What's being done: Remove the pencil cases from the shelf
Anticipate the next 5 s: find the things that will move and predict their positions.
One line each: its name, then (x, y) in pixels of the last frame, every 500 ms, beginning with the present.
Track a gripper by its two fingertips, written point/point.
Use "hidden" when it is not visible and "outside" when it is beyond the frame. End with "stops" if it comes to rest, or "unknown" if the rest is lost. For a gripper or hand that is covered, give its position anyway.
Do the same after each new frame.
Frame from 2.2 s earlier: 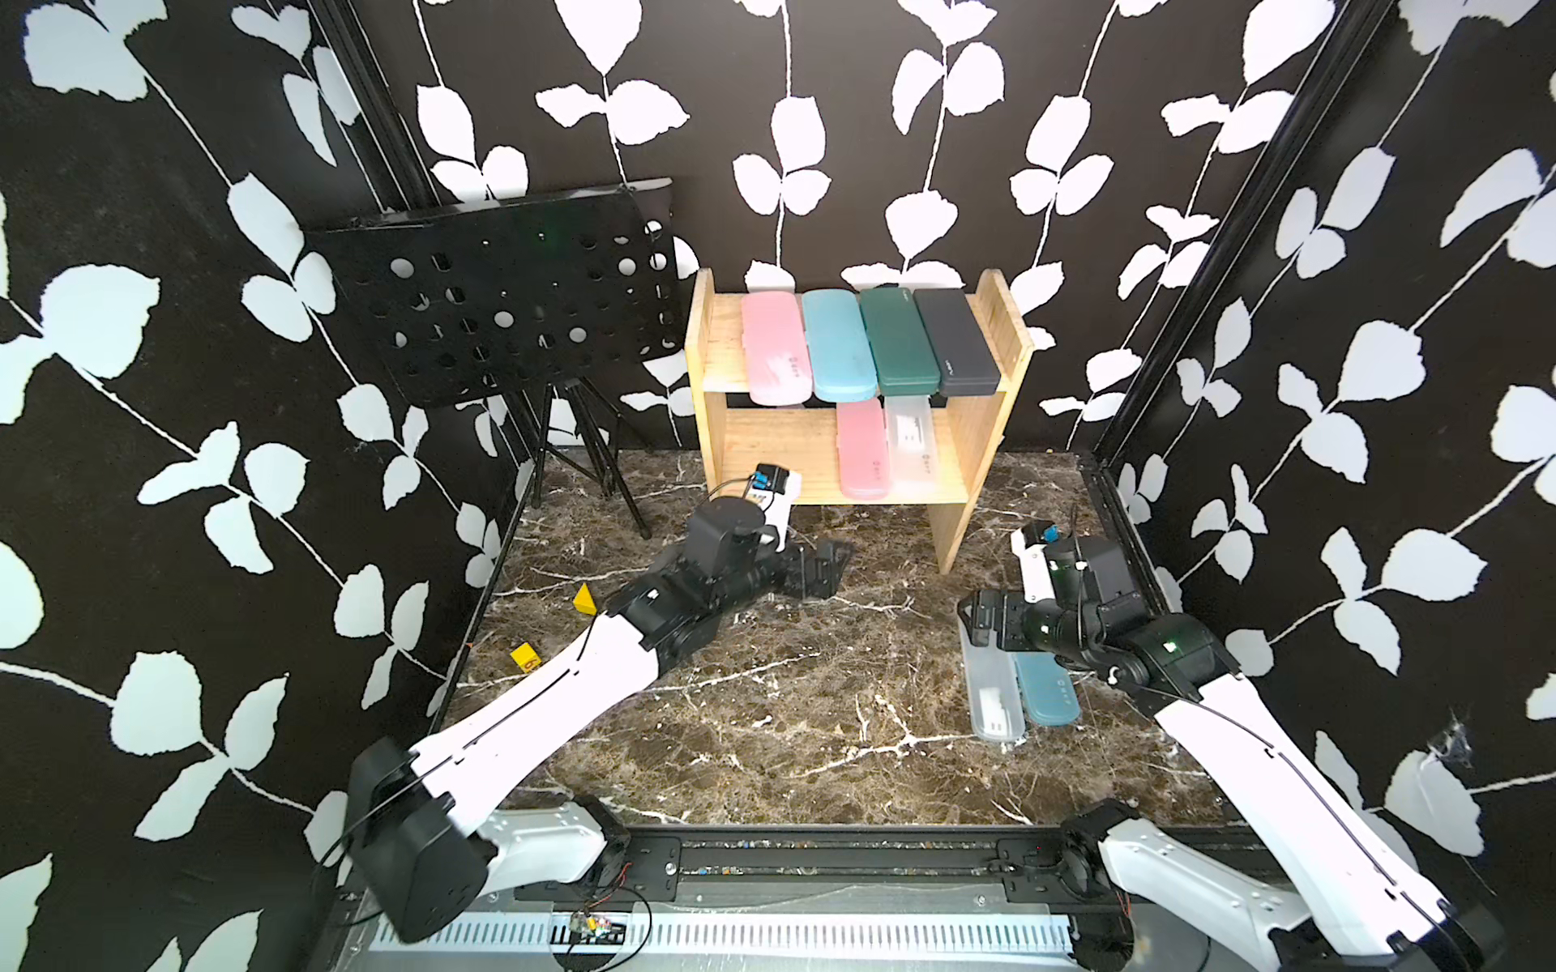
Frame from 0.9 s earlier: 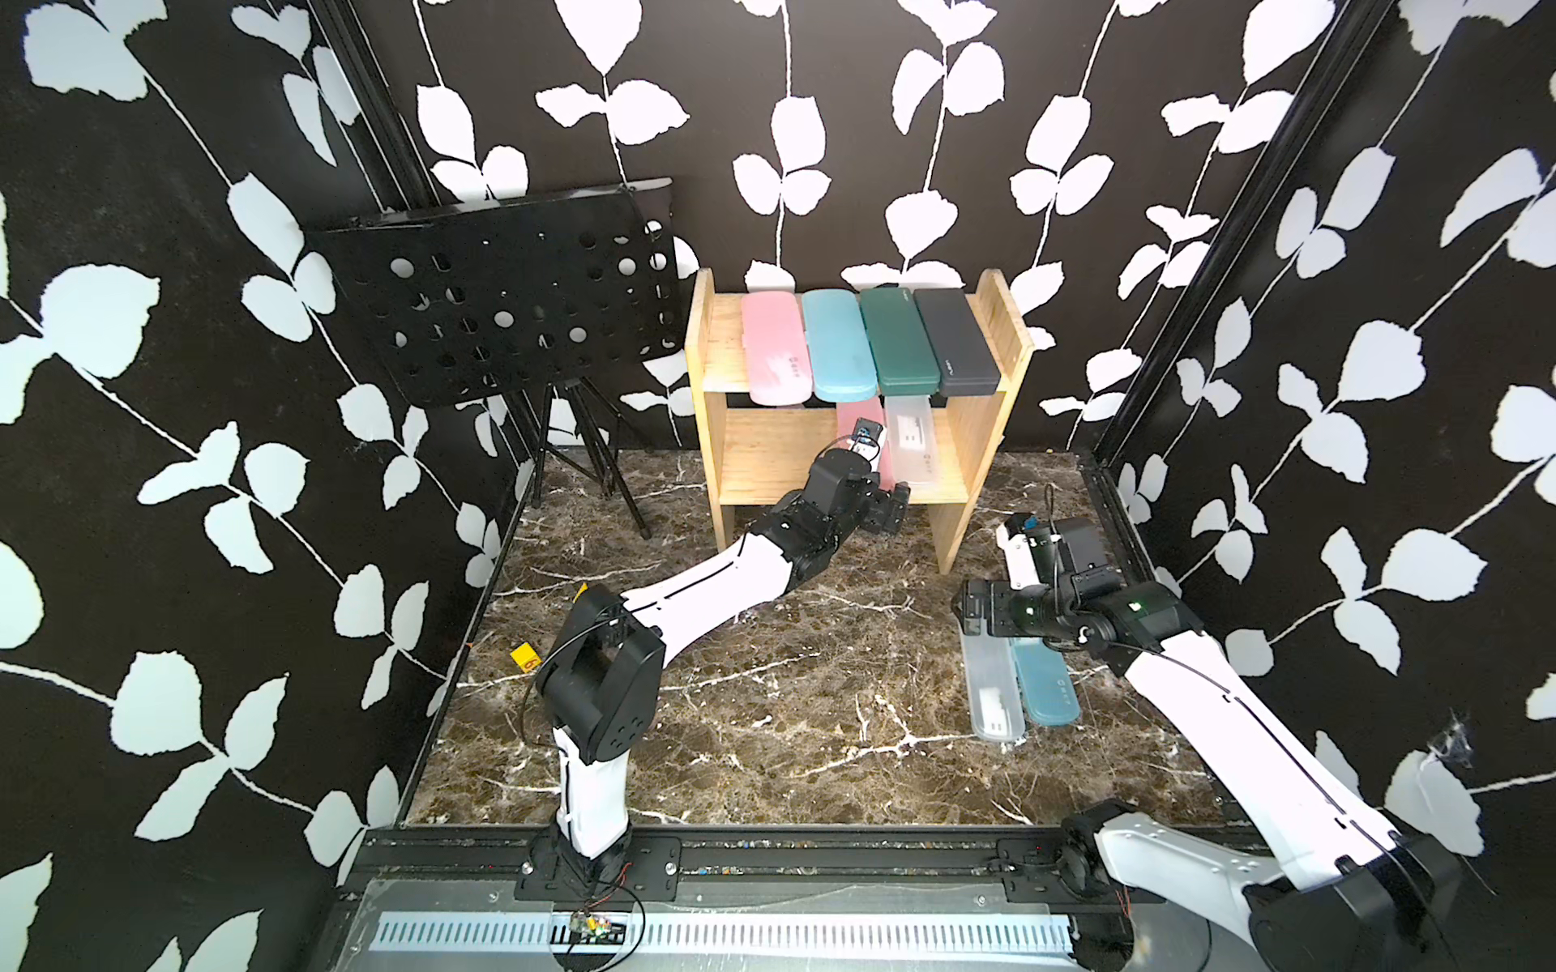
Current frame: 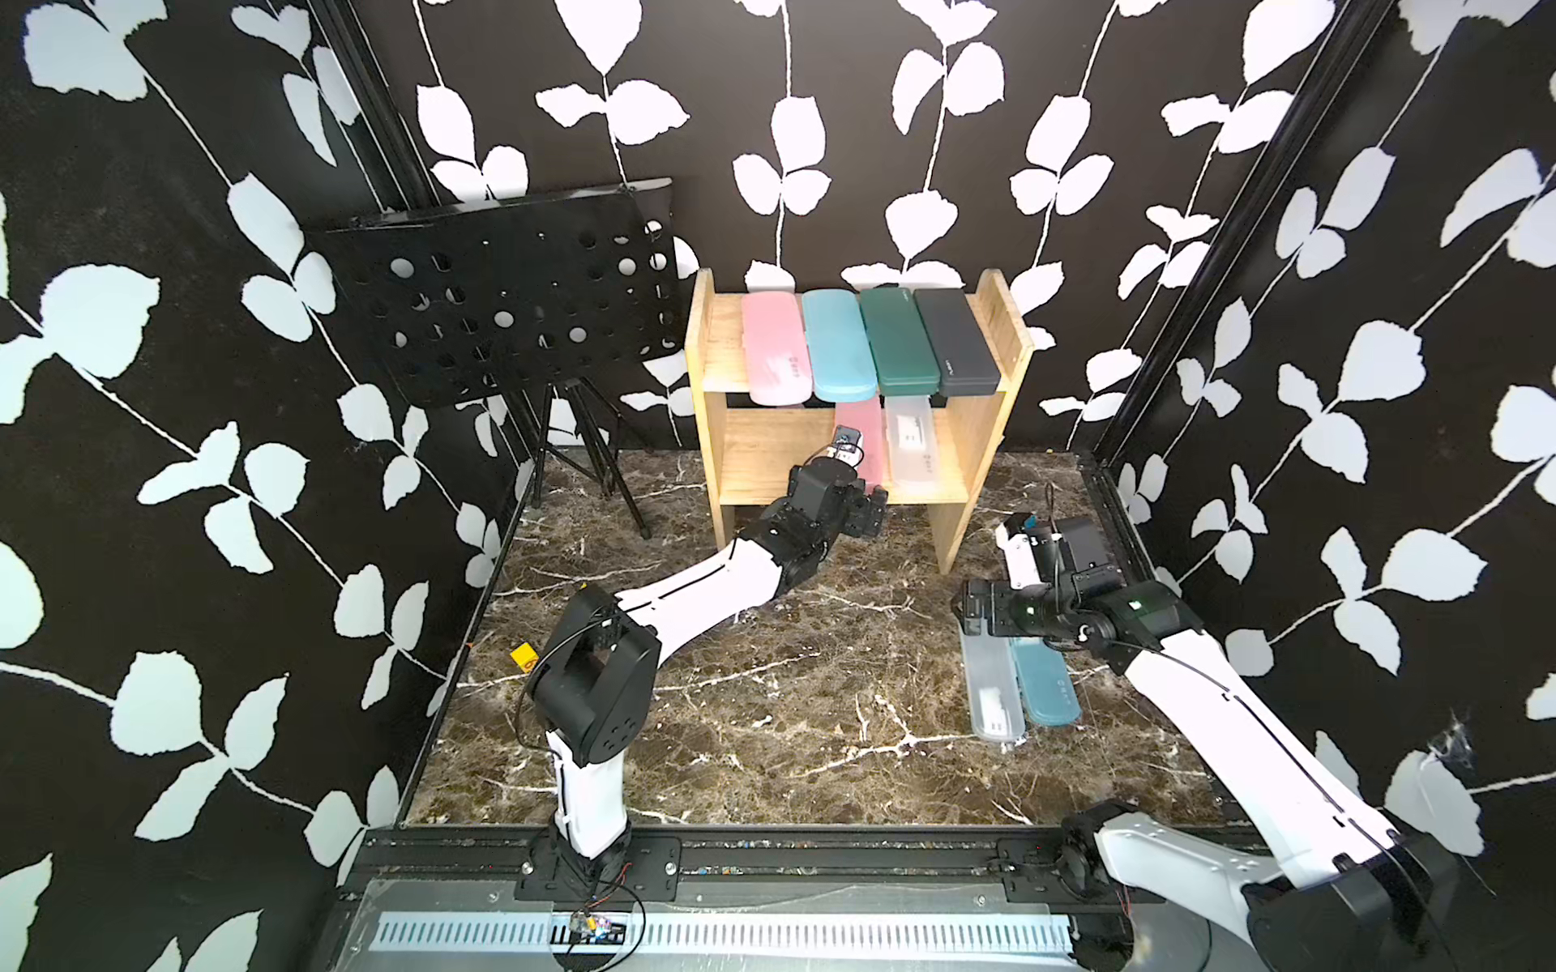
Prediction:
translucent pink pencil case: (861, 445) (861, 445) (861, 445) (856, 447) (841, 452) (822, 461) (813, 467) (814, 465) (801, 476) (796, 538) (808, 612)
left gripper: (834, 486)/(887, 491) (834, 480)/(887, 485) (834, 475)/(889, 480) (832, 469)/(880, 474) (817, 474)/(868, 479) (799, 499)/(854, 506) (791, 496)/(853, 503) (790, 481)/(850, 488) (773, 496)/(829, 504) (766, 565)/(819, 573) (780, 642)/(833, 649)
right gripper: (956, 629)/(951, 593) (956, 629)/(951, 593) (956, 629)/(951, 593) (956, 629)/(951, 595) (956, 632)/(951, 595) (952, 633)/(947, 599) (951, 634)/(946, 600) (951, 634)/(946, 600) (952, 636)/(947, 600) (955, 644)/(948, 606) (948, 662)/(942, 622)

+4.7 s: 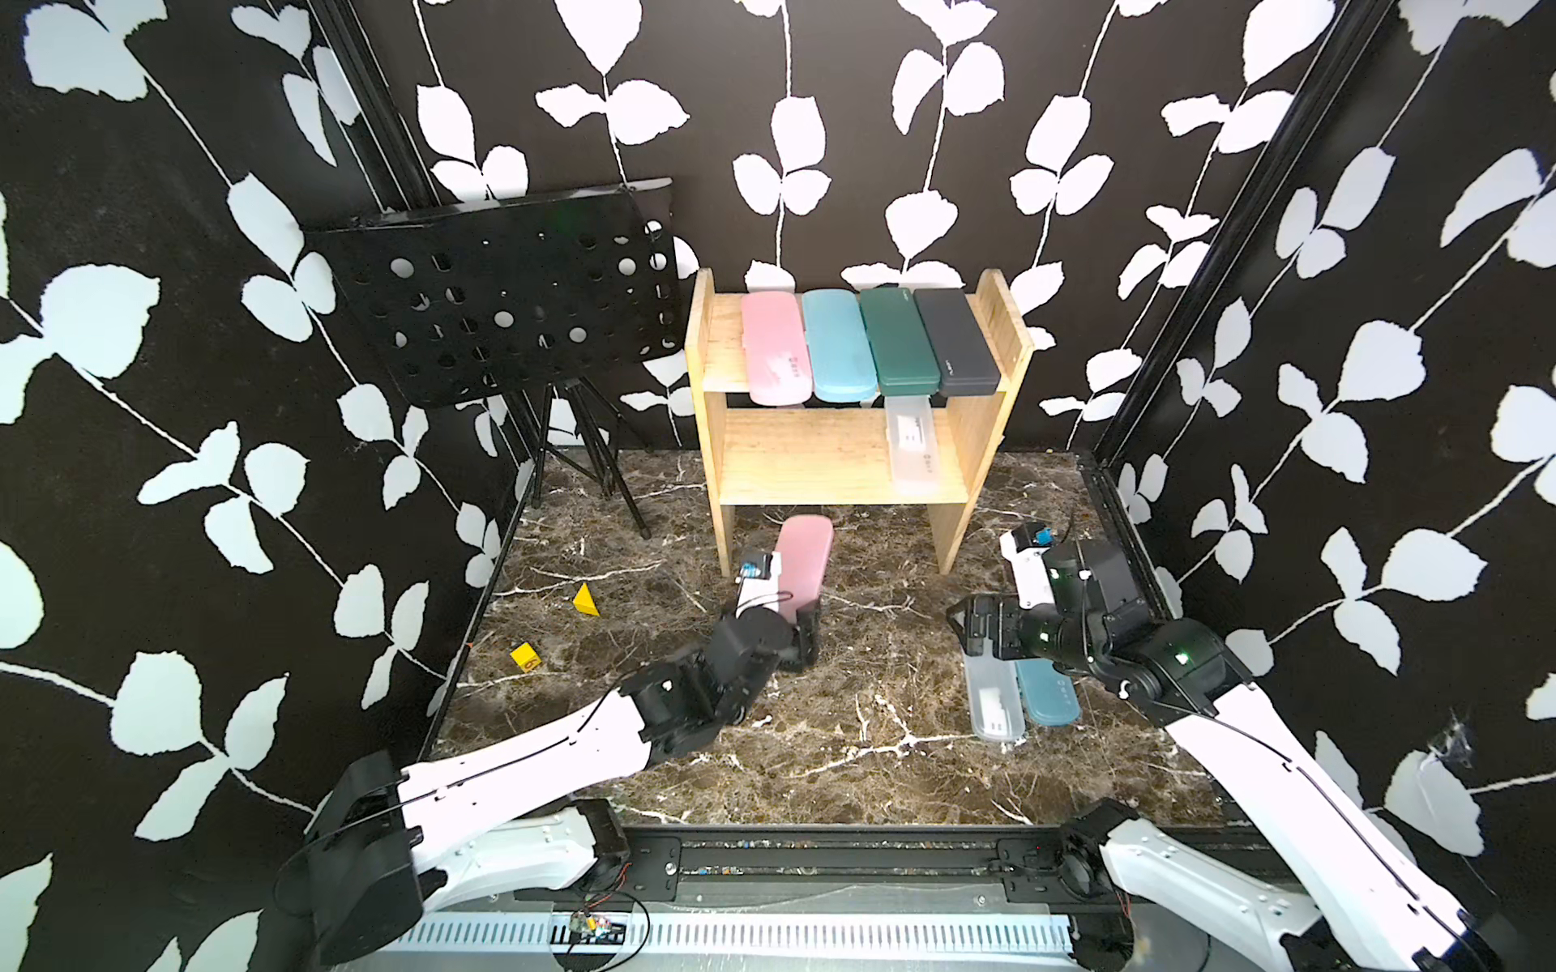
translucent pink pencil case: (797, 573) (816, 638) (843, 669) (845, 673) (844, 673) (843, 673) (849, 674) (888, 677) (927, 684) (946, 688) (946, 688)
left gripper: (768, 605)/(819, 612) (789, 666)/(842, 673) (810, 678)/(875, 687) (717, 598)/(778, 604) (664, 595)/(722, 600) (663, 605)/(722, 610) (661, 606)/(719, 610) (659, 608)/(717, 613) (659, 609)/(717, 614) (662, 610)/(721, 615) (708, 582)/(766, 587)
right gripper: (956, 649)/(948, 610) (943, 671)/(938, 630) (931, 677)/(926, 636) (859, 688)/(862, 639) (811, 676)/(870, 666) (806, 678)/(876, 679) (820, 679)/(878, 682) (859, 684)/(917, 682) (898, 692)/(957, 687) (916, 689)/(978, 684) (931, 662)/(983, 649)

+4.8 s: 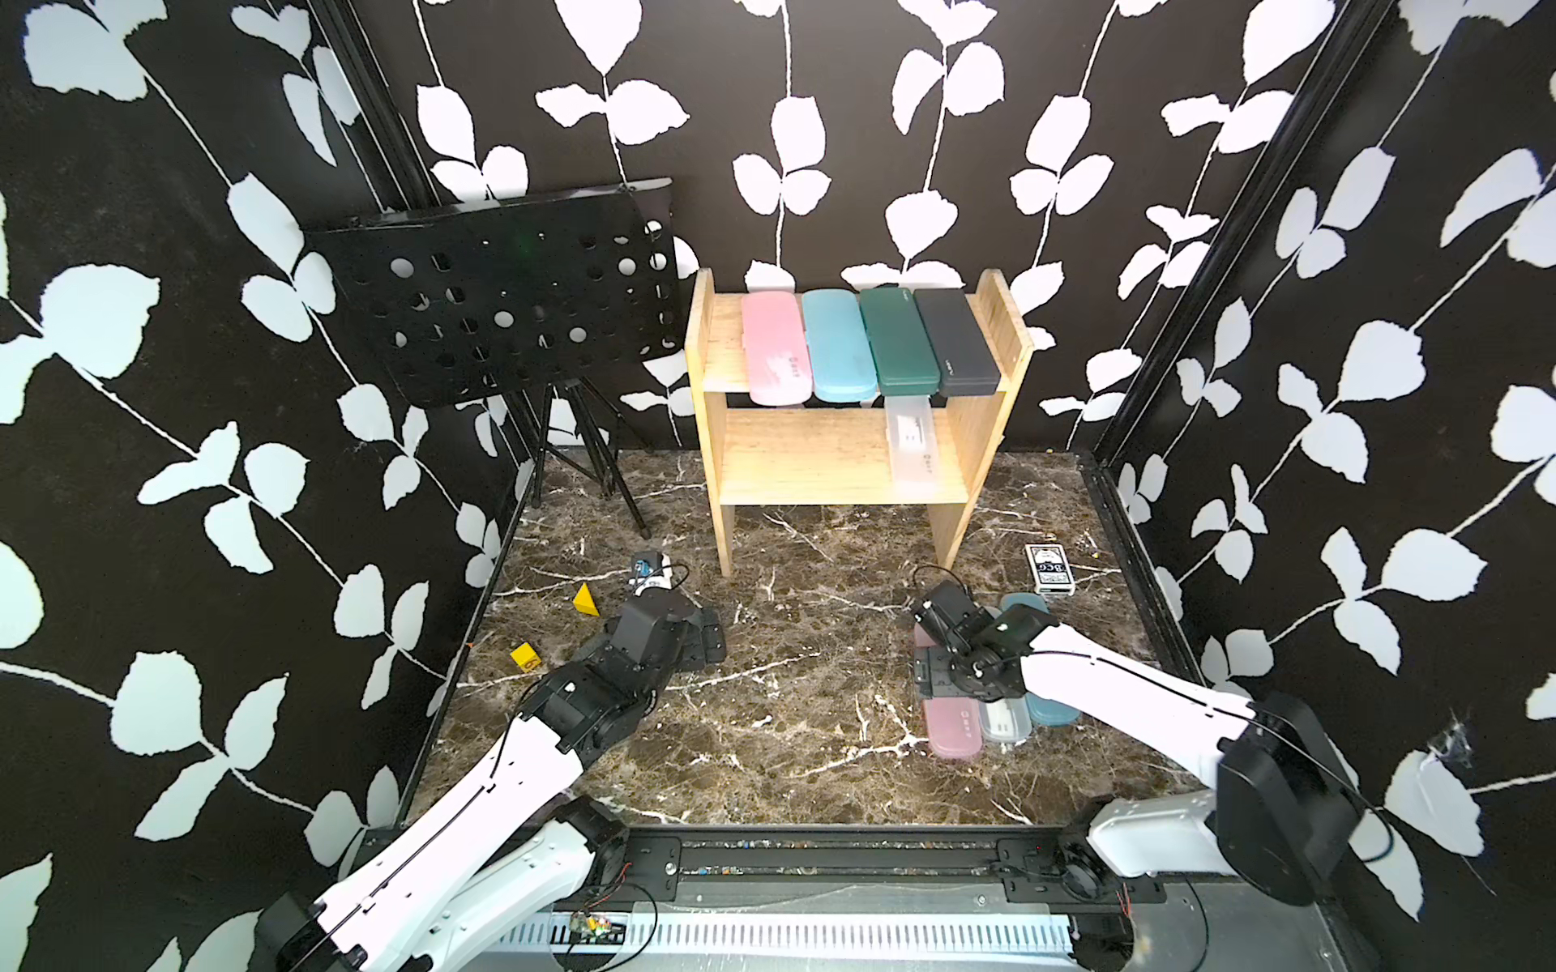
clear pencil case: (909, 440) (909, 440) (909, 440) (909, 440) (909, 440) (908, 441) (896, 450) (878, 465) (875, 470) (873, 472) (864, 482)
left gripper: (664, 610)/(722, 615) (775, 540)/(832, 545) (862, 489)/(918, 494) (889, 468)/(954, 476) (881, 454)/(959, 469) (879, 460)/(944, 472) (866, 480)/(921, 489) (846, 500)/(906, 512) (843, 483)/(916, 498) (846, 467)/(911, 480) (839, 479)/(891, 489)
right gripper: (914, 680)/(982, 676) (955, 635)/(985, 610) (984, 609)/(990, 572) stops

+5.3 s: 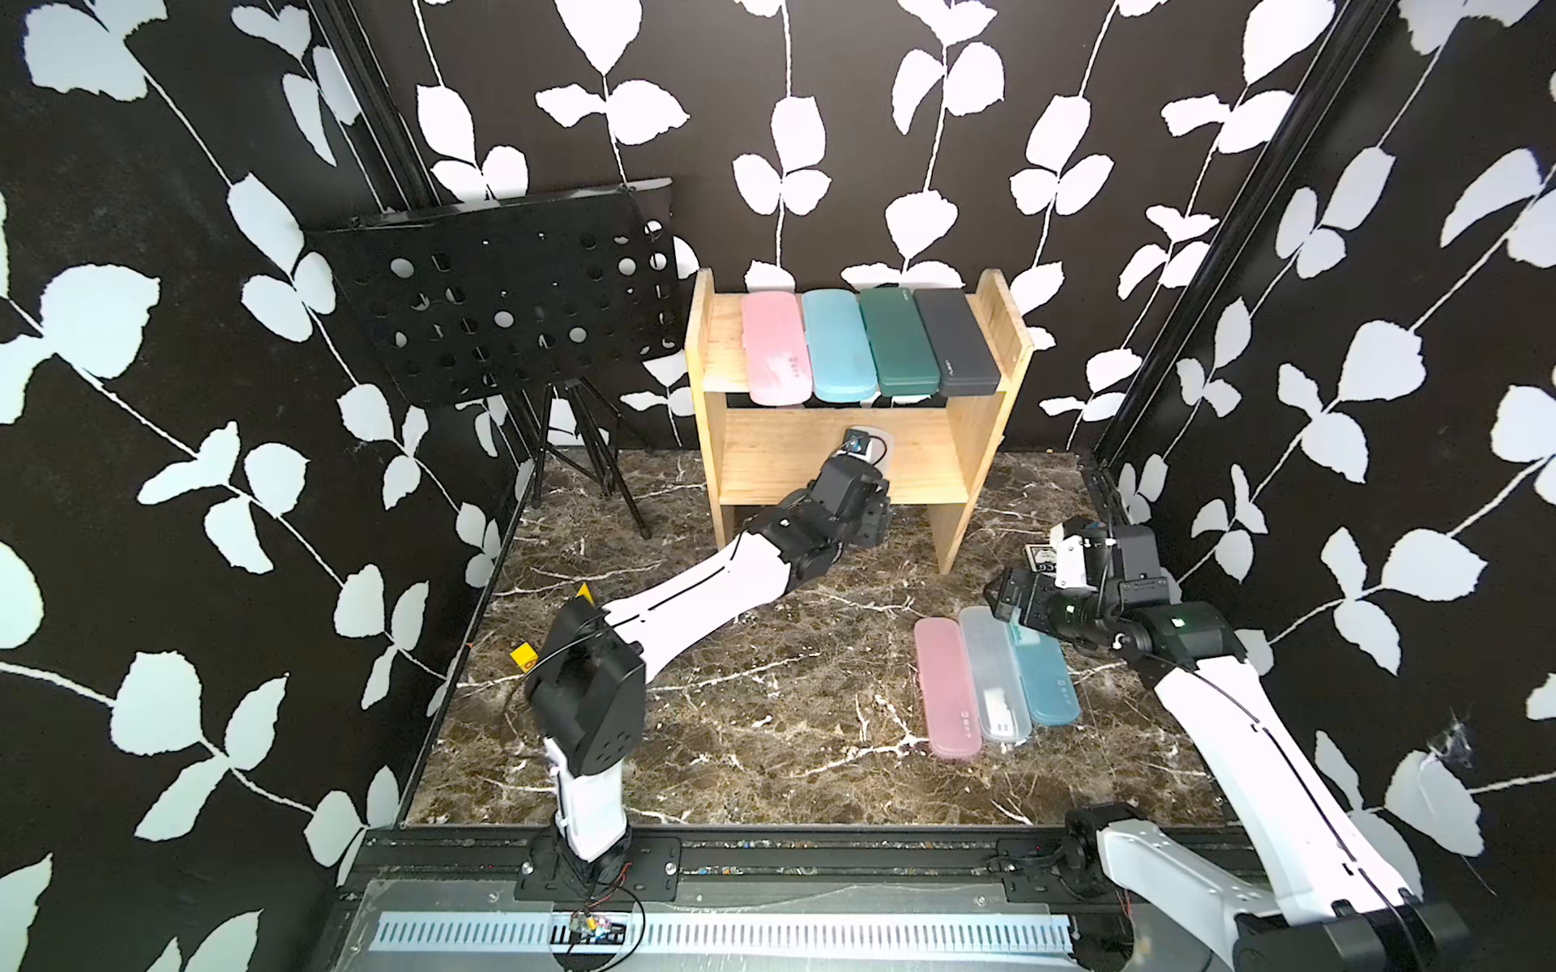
clear pencil case: (856, 491) (797, 561) (775, 637) (785, 683) (785, 683) (785, 683) (785, 683) (791, 682) (829, 687) (881, 697) (897, 696)
left gripper: (832, 488)/(885, 498) (761, 595)/(812, 607) (743, 655)/(803, 662) (750, 673)/(818, 677) (704, 623)/(767, 628) (651, 629)/(712, 634) stops
right gripper: (987, 617)/(992, 581) (985, 625)/(987, 586) (967, 644)/(966, 605) (948, 663)/(951, 623) (869, 690)/(877, 648) (752, 676)/(809, 664) (750, 681)/(816, 679) (760, 683)/(821, 683) (800, 686)/(858, 684) (852, 694)/(911, 690) (867, 693)/(926, 688)

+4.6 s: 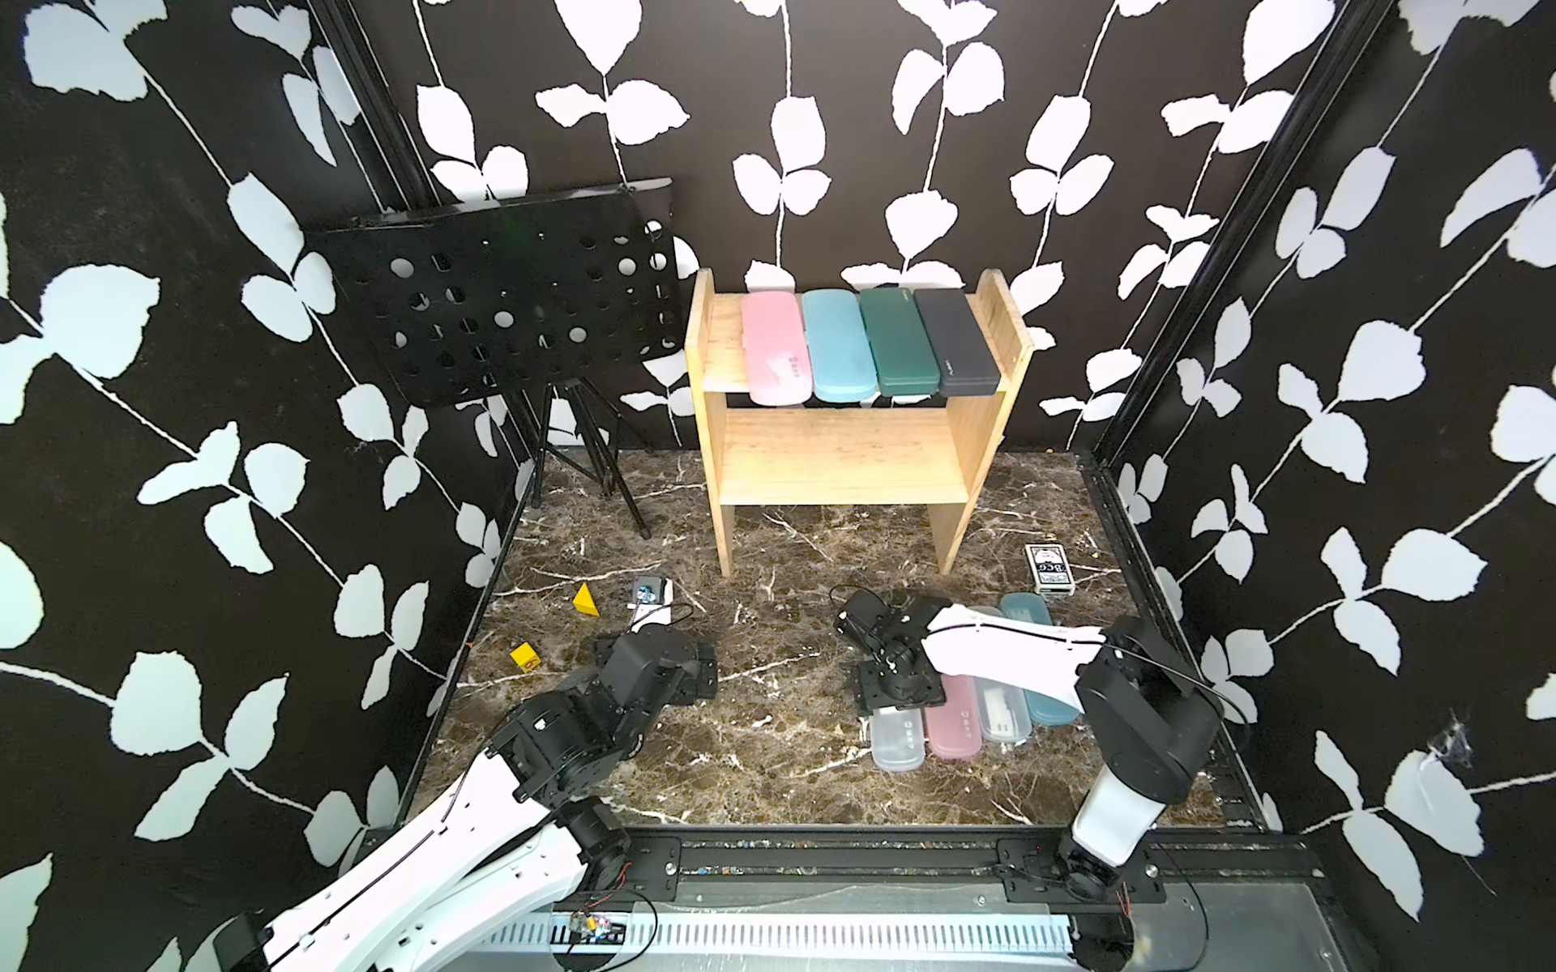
left gripper: (652, 642)/(712, 646) (655, 640)/(716, 645) (659, 639)/(719, 644) (658, 639)/(718, 644) (663, 624)/(725, 629) (679, 513)/(745, 504) (693, 405)/(759, 382) (712, 374)/(770, 355) (736, 384)/(786, 365) (757, 392)/(790, 375) (760, 399)/(777, 386)
right gripper: (861, 695)/(919, 690) (869, 693)/(927, 688) (877, 690)/(936, 685) (868, 685)/(936, 680) (864, 667)/(933, 658) (895, 633)/(926, 603) (923, 614)/(925, 567) stops

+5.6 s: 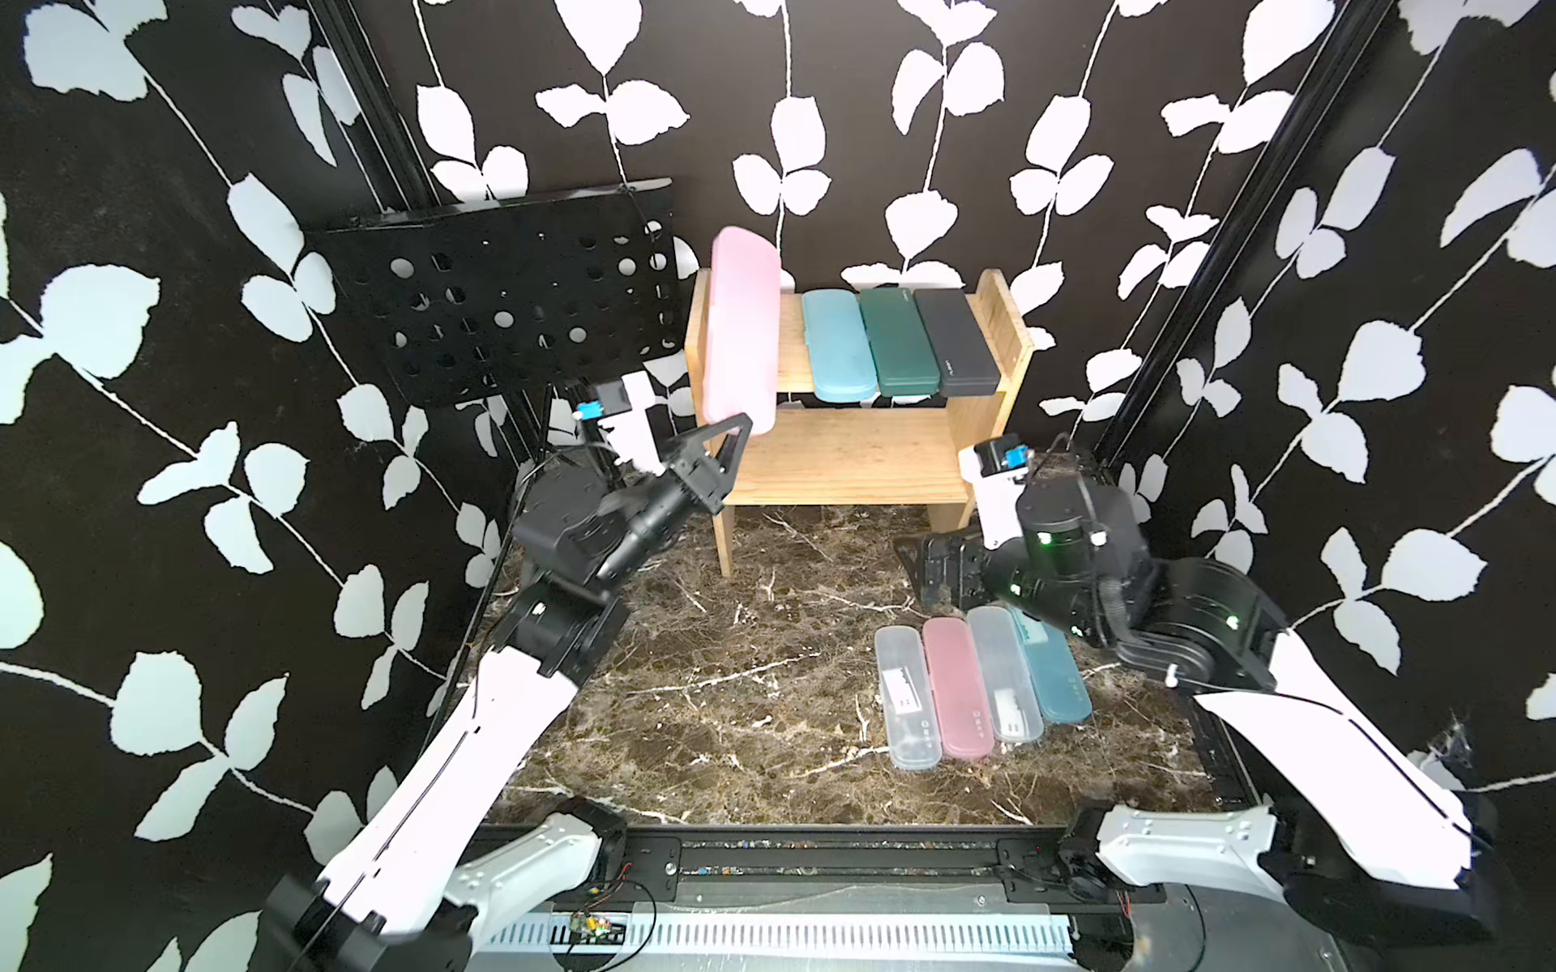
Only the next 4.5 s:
opaque light pink pencil case: (742, 333) (721, 396) (696, 414) (689, 421) (692, 431) (743, 488) (823, 607) (841, 678) (850, 693) (853, 697)
left gripper: (734, 430)/(749, 418) (708, 503)/(725, 493) (685, 525)/(702, 518) (679, 533)/(698, 526) (666, 526)/(705, 537) (638, 528)/(698, 548) (620, 542)/(690, 553) (637, 548)/(707, 553) stops
right gripper: (914, 603)/(902, 547) (754, 522)/(738, 468) (703, 498)/(676, 442) (686, 498)/(655, 446) (683, 501)/(656, 451) (729, 549)/(710, 504) (801, 647)/(819, 620) (811, 695)/(870, 686) (819, 702)/(880, 694) (819, 702)/(885, 694)

